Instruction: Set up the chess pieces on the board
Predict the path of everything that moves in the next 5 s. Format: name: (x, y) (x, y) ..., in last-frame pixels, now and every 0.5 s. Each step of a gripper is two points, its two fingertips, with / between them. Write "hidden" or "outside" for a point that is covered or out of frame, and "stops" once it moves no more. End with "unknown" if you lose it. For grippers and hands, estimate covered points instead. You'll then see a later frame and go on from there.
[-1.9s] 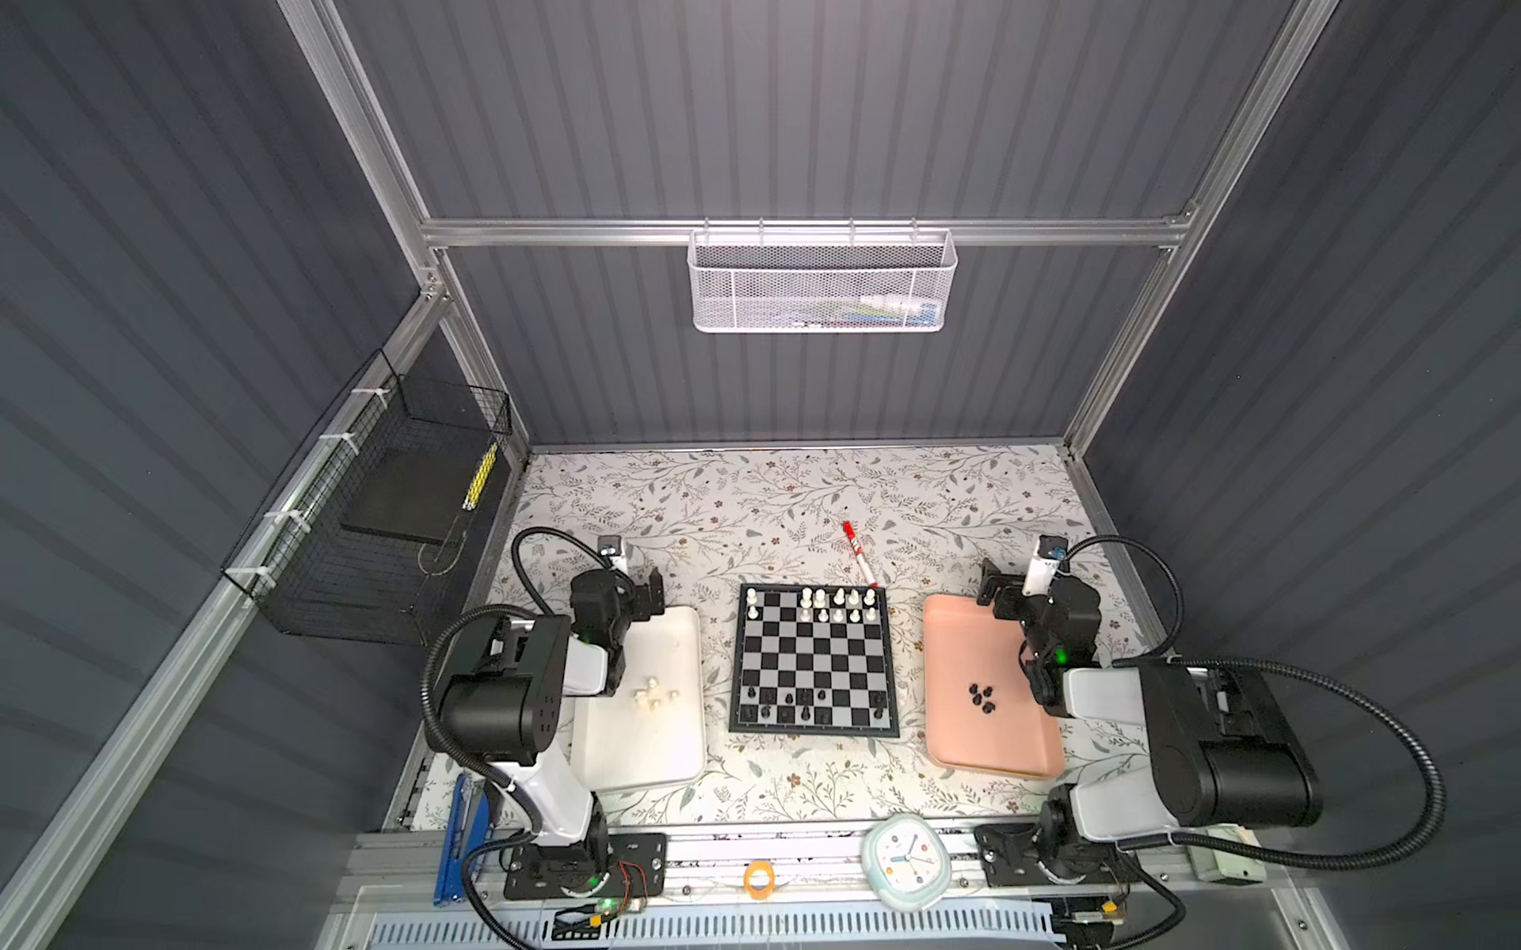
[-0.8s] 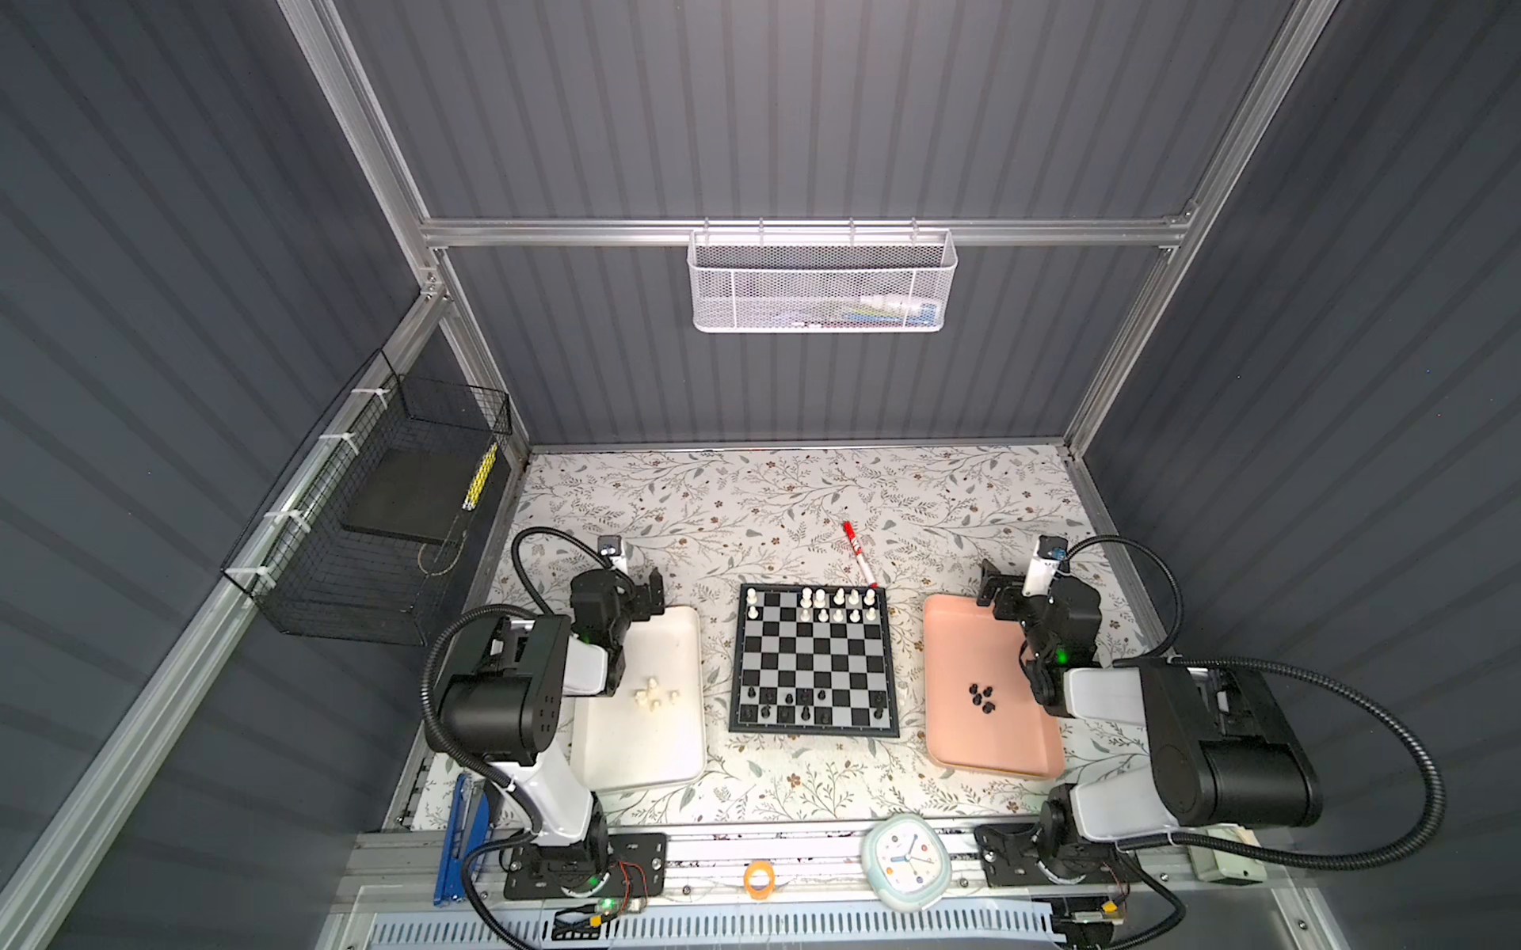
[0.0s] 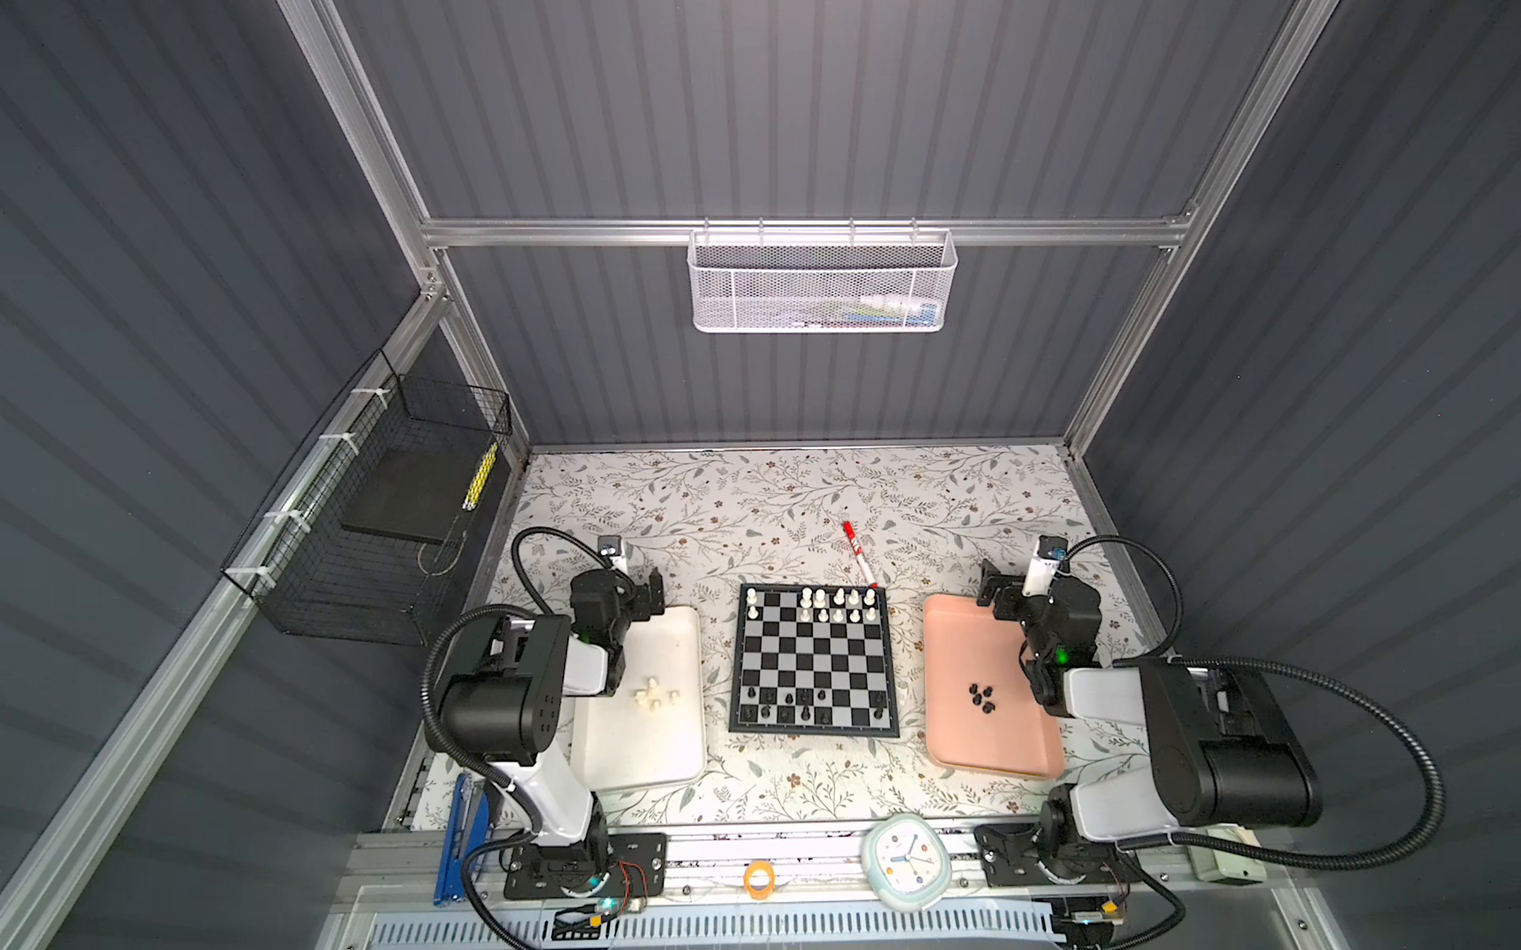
robot's left gripper: (598, 573)/(653, 571) (598, 573)/(653, 571) (598, 573)/(653, 571) (598, 573)/(653, 572) (602, 557)/(657, 560) (605, 546)/(661, 556) (601, 548)/(656, 570) (621, 546)/(672, 574) (650, 530)/(698, 559) (656, 527)/(704, 555) (664, 528)/(712, 557)
robot's right gripper: (983, 563)/(1038, 566) (983, 563)/(1038, 566) (984, 563)/(1039, 566) (989, 561)/(1045, 567) (1010, 536)/(1068, 551) (1007, 558)/(1061, 579) (997, 583)/(1043, 601) (989, 610)/(1022, 623) (997, 638)/(1025, 651) (1002, 680)/(1028, 697) (996, 698)/(1018, 714)

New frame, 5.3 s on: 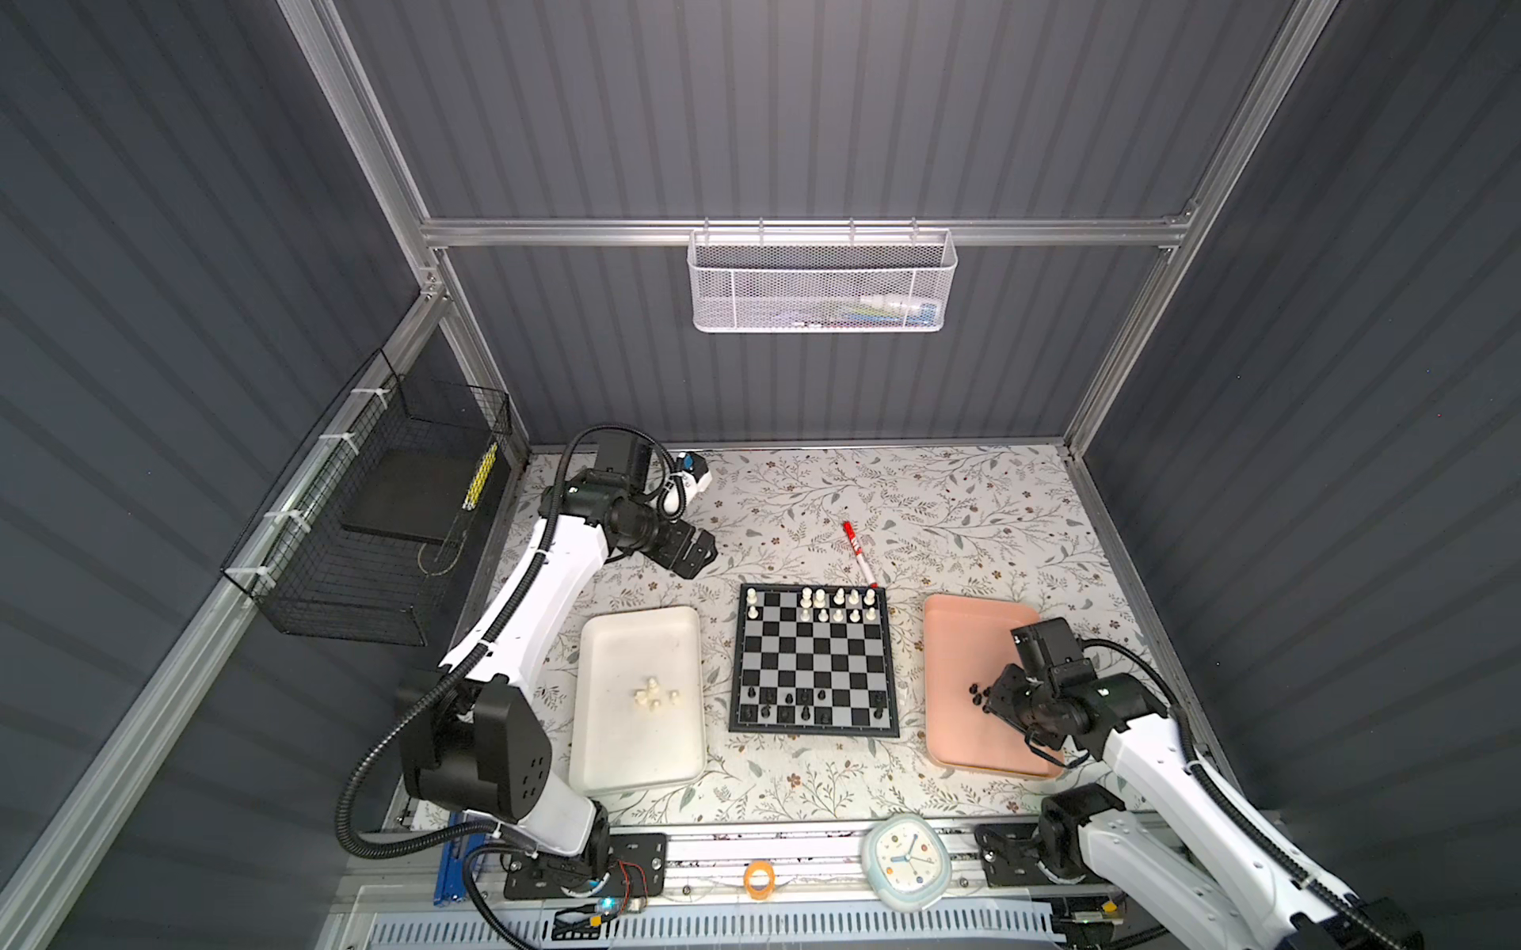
robot's left gripper: (666, 526)/(713, 556) (668, 527)/(715, 556) (670, 527)/(717, 557) (672, 528)/(719, 558) (673, 529)/(720, 559) (676, 533)/(722, 562) (690, 546)/(732, 577) stops
robot's right gripper: (994, 698)/(1015, 713) (993, 698)/(1013, 712) (995, 686)/(1015, 698) (991, 678)/(1011, 688) (989, 682)/(1006, 690) (985, 682)/(1001, 689) stops

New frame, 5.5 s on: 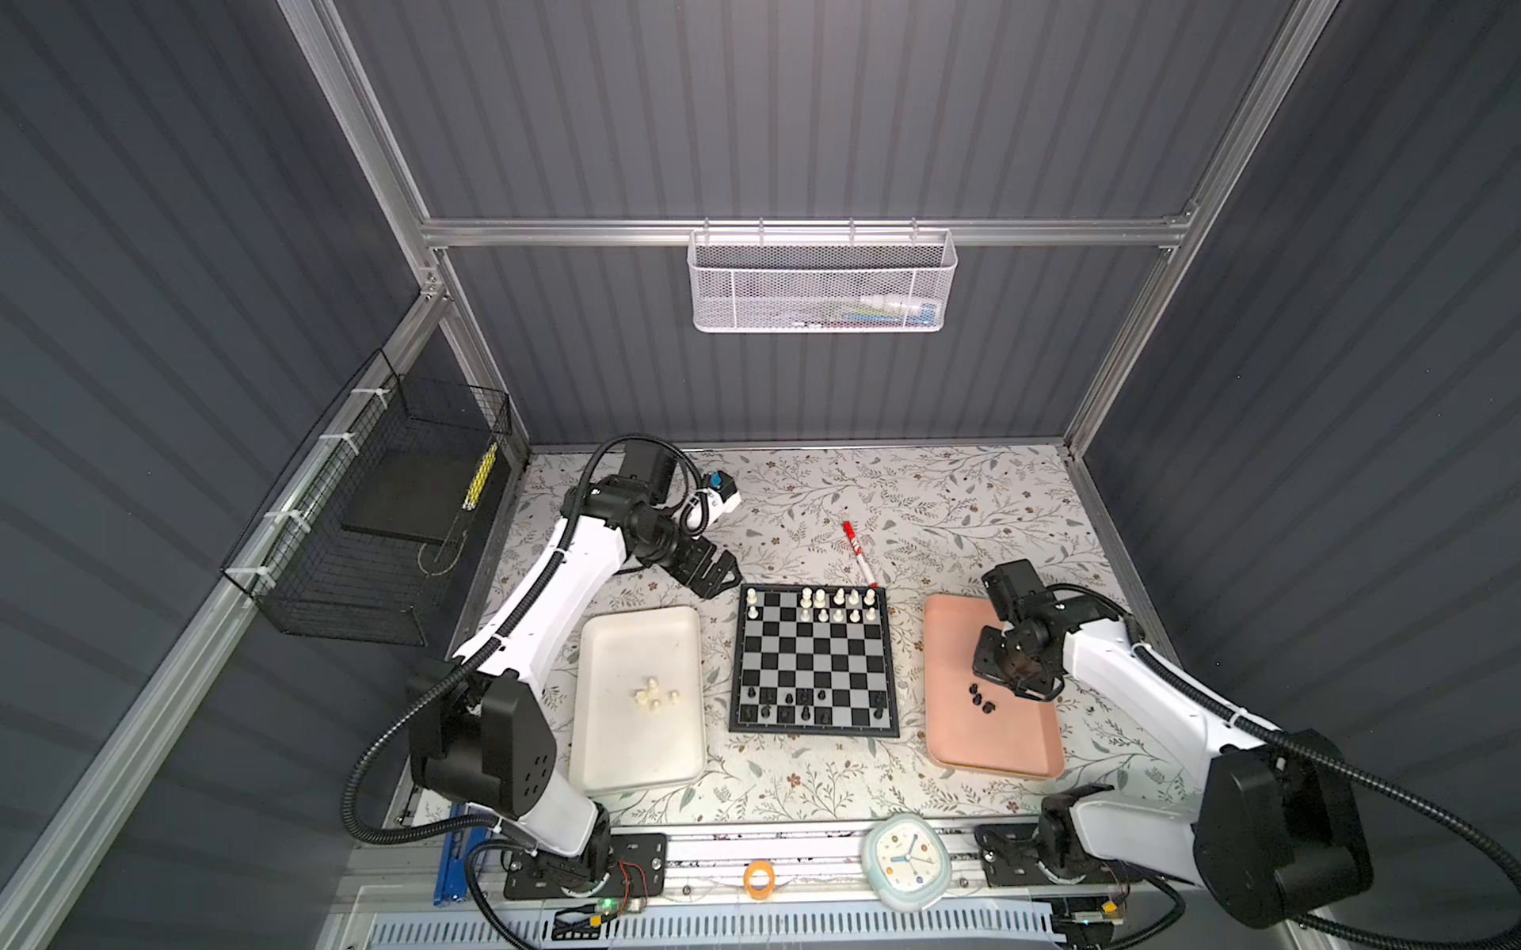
black chess piece: (986, 674) hidden hidden hidden hidden hidden hidden hidden (856, 696) stops
robot's right gripper: (995, 674)/(998, 675) (995, 663)/(997, 664) (972, 647)/(974, 648) (929, 648)/(931, 649) (889, 656)/(892, 656) (867, 676)/(869, 675) (861, 682)/(863, 681) (859, 686)/(861, 686) stops

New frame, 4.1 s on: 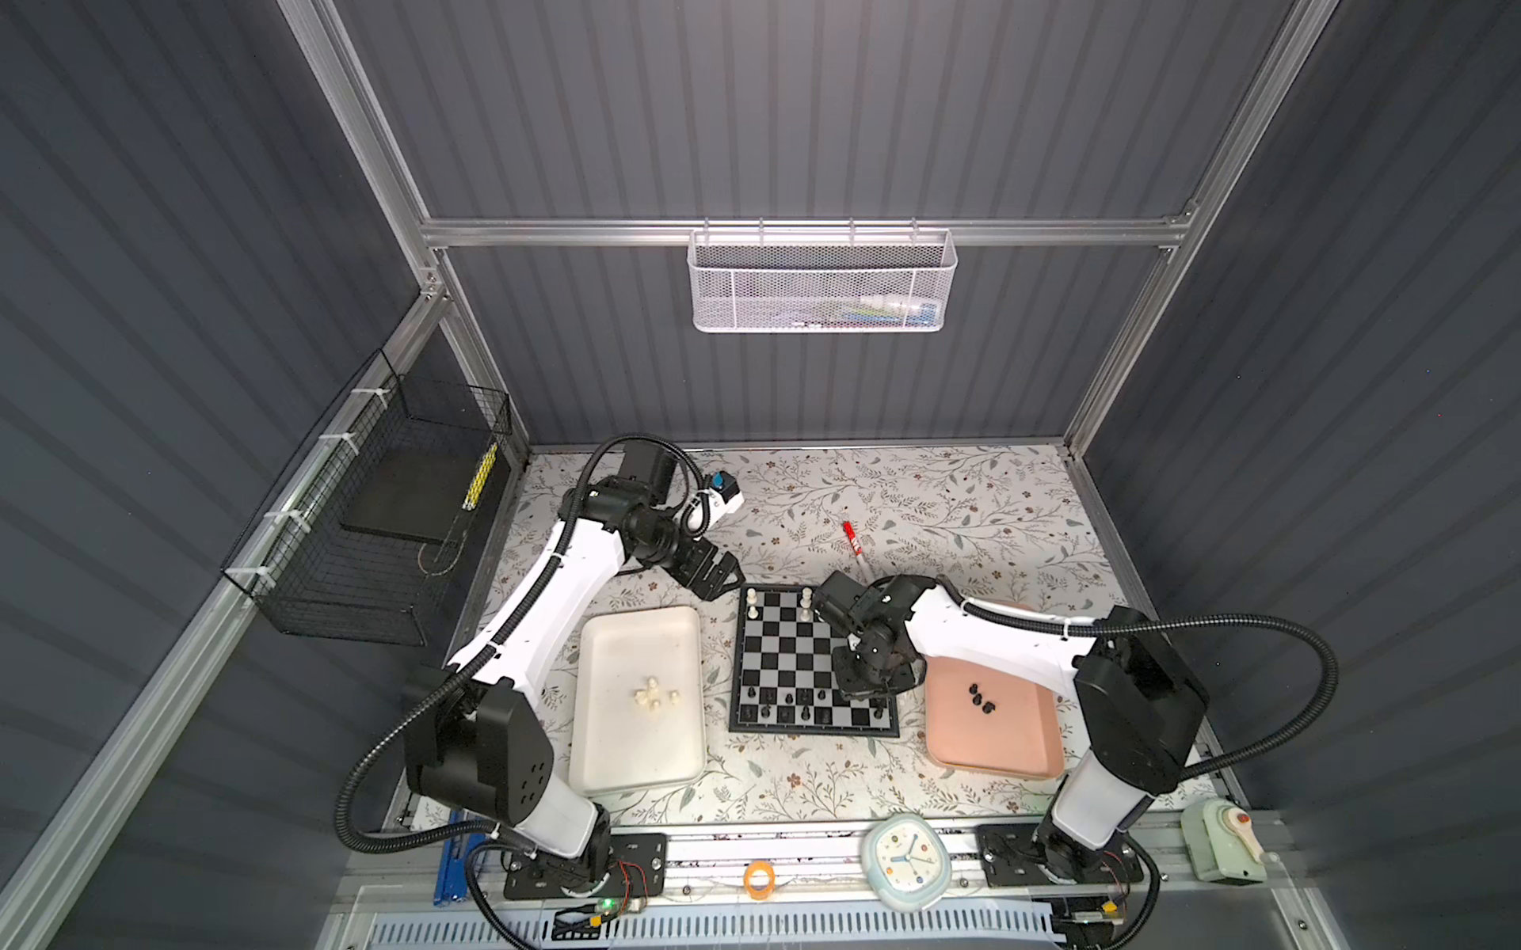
robot's left gripper: (701, 549)/(741, 582) (701, 549)/(741, 582) (701, 549)/(741, 582) (700, 549)/(741, 582) (704, 552)/(743, 586) (721, 561)/(756, 594) stops
robot's right gripper: (859, 693)/(861, 693) (856, 695)/(861, 694) (851, 694)/(864, 692) (850, 676)/(865, 674) (922, 632)/(934, 634) (971, 666)/(985, 670) (974, 670)/(989, 673) (970, 677)/(984, 680) stops

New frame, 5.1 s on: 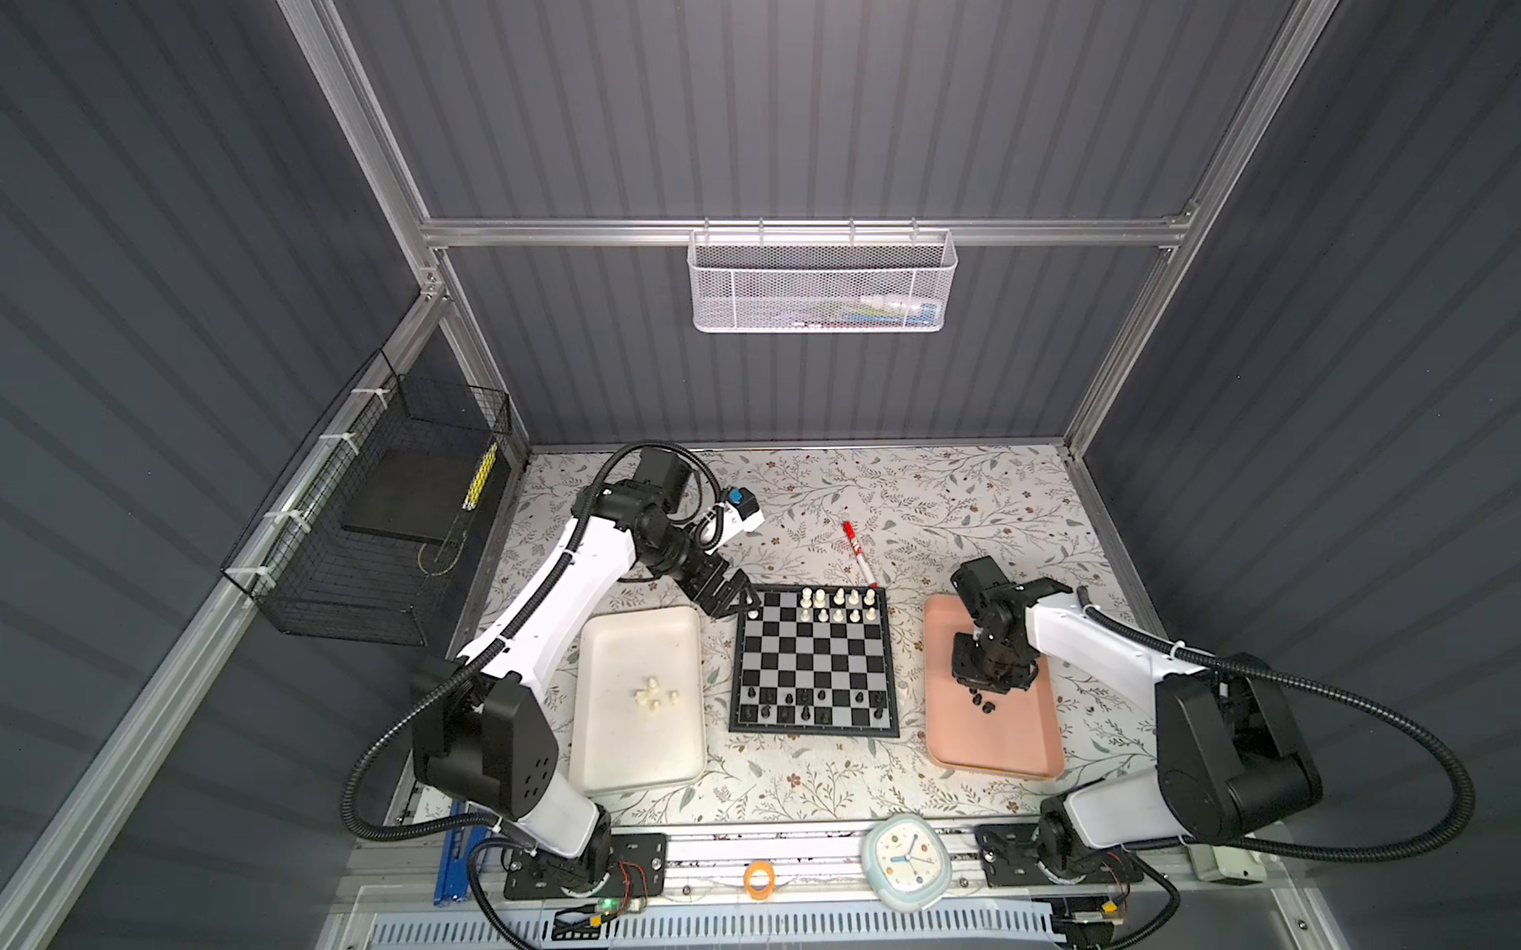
black chess piece: (972, 689) (972, 689) (972, 689) (972, 683) (972, 678) (966, 677) (959, 674) (938, 668) (903, 668) (868, 675) (843, 685)
robot's right gripper: (971, 684)/(979, 686) (971, 684)/(979, 686) (973, 684)/(978, 685) (973, 680)/(976, 680) (972, 674)/(976, 674) (967, 671)/(972, 672) (959, 672)/(964, 672) (940, 665)/(945, 665) (904, 658)/(909, 658) (868, 670)/(874, 669) (841, 688)/(846, 687)

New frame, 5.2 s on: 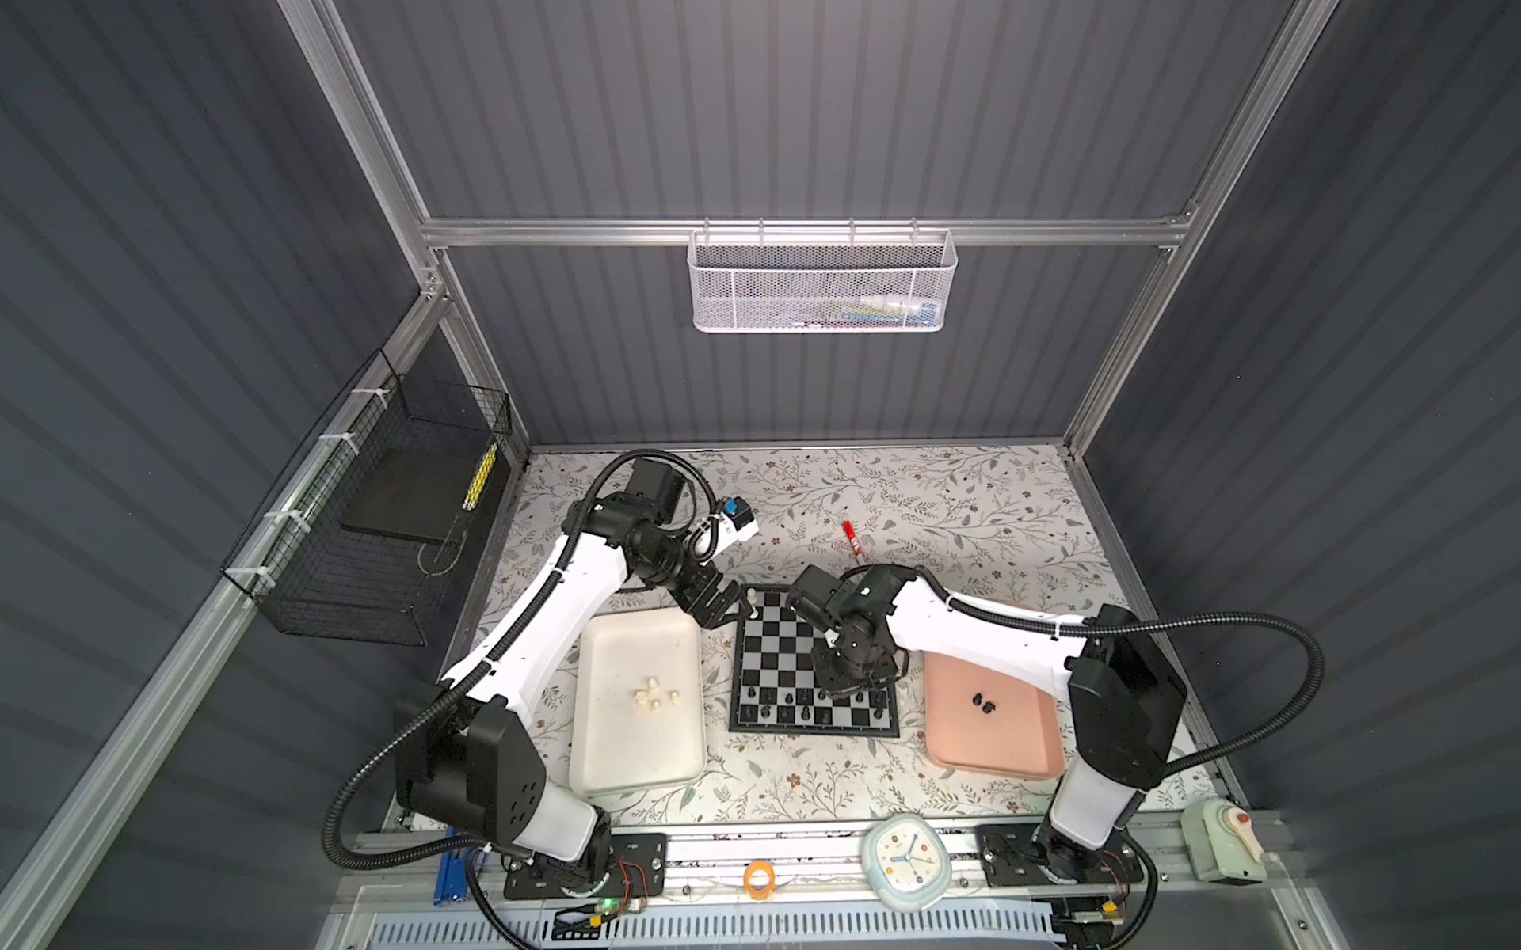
robot's right gripper: (840, 689)/(845, 688) (839, 692)/(844, 690) (837, 688)/(843, 686) (837, 691)/(843, 689) (836, 691)/(844, 689) (836, 691)/(848, 688) (839, 655)/(853, 652) (965, 650)/(981, 654) (979, 667)/(996, 673) (993, 667)/(1011, 675) (1004, 681)/(1022, 693)

